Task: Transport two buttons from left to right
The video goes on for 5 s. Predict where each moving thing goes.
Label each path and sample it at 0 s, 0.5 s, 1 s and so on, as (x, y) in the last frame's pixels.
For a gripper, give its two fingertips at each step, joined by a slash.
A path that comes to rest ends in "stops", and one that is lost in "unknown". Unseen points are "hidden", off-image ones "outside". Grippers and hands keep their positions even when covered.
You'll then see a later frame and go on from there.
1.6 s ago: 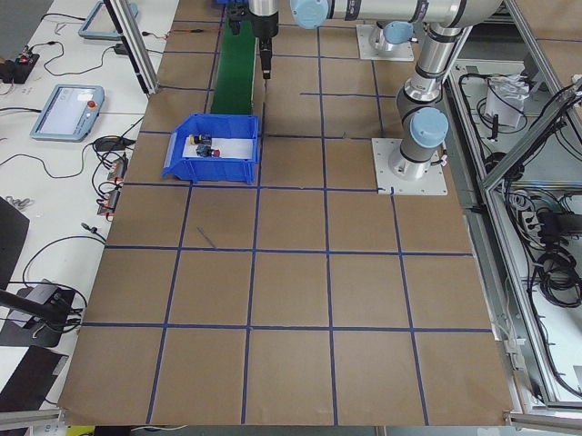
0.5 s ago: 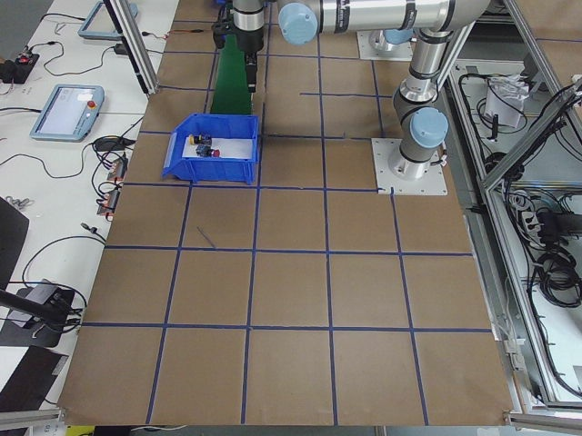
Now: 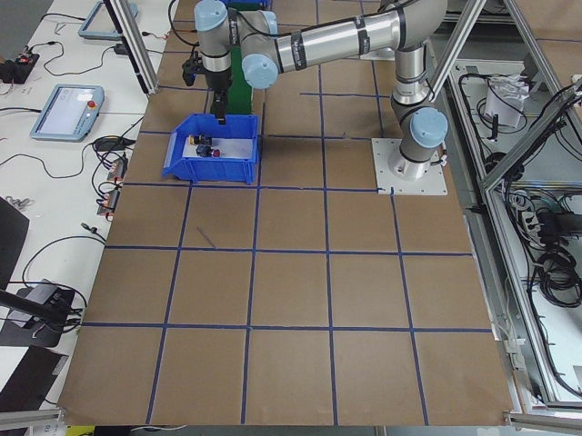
robot's left gripper: (223, 124)/(225, 106) (203, 139)/(208, 121) (199, 146)/(207, 129) (202, 150)/(210, 133) (204, 156)/(212, 138) (204, 158)/(213, 141) stops

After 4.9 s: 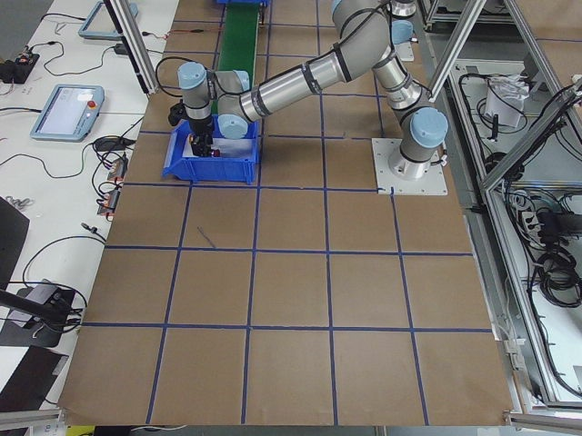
red-capped push button: (207, 152) (207, 152) (207, 151) (206, 141) (207, 128) (216, 101) (221, 90) (224, 87) (228, 89) (232, 92) (235, 94)
robot's left gripper: (202, 159)/(210, 144) (205, 160)/(211, 146) (206, 160)/(212, 147) (204, 153)/(208, 146) (207, 130)/(211, 123) (217, 104)/(220, 97) (222, 91)/(224, 84) (227, 89)/(228, 83) (229, 89)/(230, 82) (220, 94)/(223, 79) (197, 116)/(202, 98)

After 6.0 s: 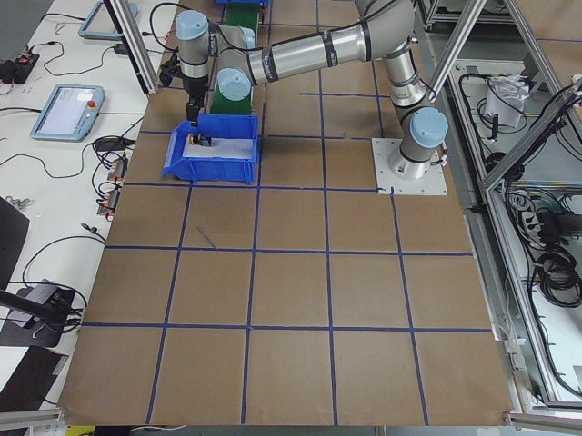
robot's left gripper: (195, 126)/(201, 108) (194, 124)/(201, 108) (198, 127)/(197, 108) (204, 125)/(194, 107) (207, 123)/(196, 105) (210, 126)/(192, 110) (209, 129)/(186, 118) (208, 131)/(183, 123) (205, 131)/(181, 125) (207, 130)/(183, 124) (210, 132)/(187, 128)
robot's right gripper: outside outside outside outside outside outside outside outside outside outside (256, 17)/(257, 6)

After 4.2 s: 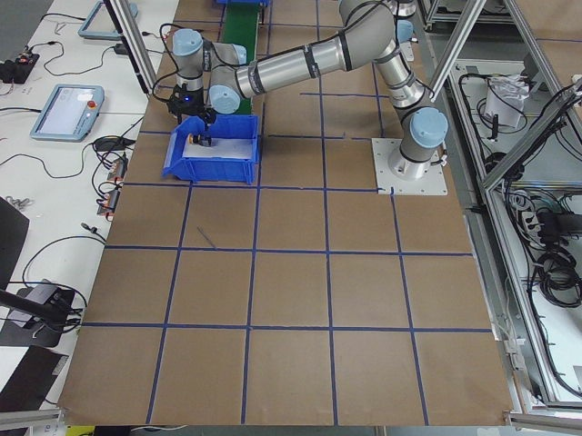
robot's left gripper: (206, 130)/(181, 124) (209, 132)/(184, 127) (209, 131)/(185, 127) (207, 133)/(183, 130) (210, 137)/(186, 135) stops
robot's right gripper: outside (266, 7)/outside (248, 29)/(249, 18) (236, 53)/(238, 40) (228, 62)/(231, 49) (225, 63)/(227, 51) (227, 61)/(227, 55) (224, 39)/(224, 34) outside outside outside

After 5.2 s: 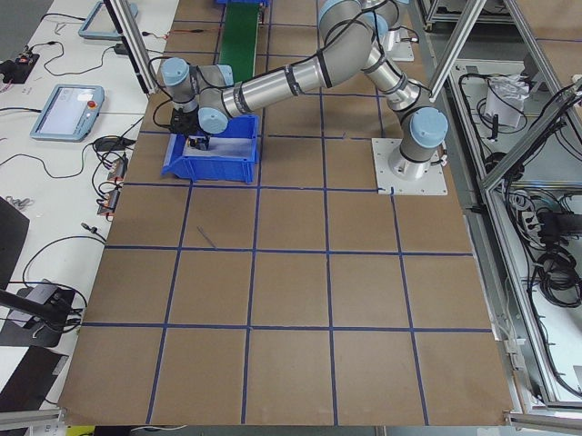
yellow-capped push button: (197, 143) (200, 117) (203, 92) (208, 75) (216, 81) (222, 83) (224, 85) (226, 87) (226, 86) (227, 85) (227, 81)
robot's left gripper: (207, 141)/(188, 139) (204, 135)/(184, 133) (208, 101)/(185, 98) (221, 69)/(200, 66) (226, 81)/(206, 79) (231, 82)/(213, 79) (234, 83)/(216, 80) (234, 78)/(212, 74) (221, 79)/(198, 73) (208, 98)/(185, 85) (206, 100)/(188, 84)

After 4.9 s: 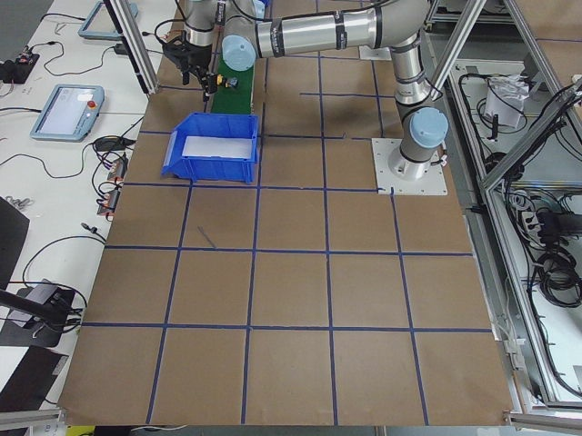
yellow-capped push button: (227, 82) (228, 79) (228, 77) (228, 75) (228, 73) (229, 71) (229, 68) (229, 67) (229, 65) hidden hidden
robot's left gripper: (205, 101)/(187, 85) (226, 88)/(210, 73) (257, 80)/(244, 64) (280, 78)/(269, 62) (329, 77)/(316, 65) (315, 76)/(305, 60) (295, 79)/(286, 62) (292, 84)/(287, 67) (284, 92)/(280, 74) (251, 110)/(249, 92) (228, 127)/(229, 109)
robot's right gripper: outside (224, 14)/(223, 5) (231, 15)/(231, 7) (233, 19)/(233, 9) (231, 41)/(232, 31) (231, 61)/(234, 50) (234, 67)/(236, 55) (233, 69)/(236, 57) (233, 71)/(236, 60) (232, 67)/(233, 61) (228, 49)/(228, 44)

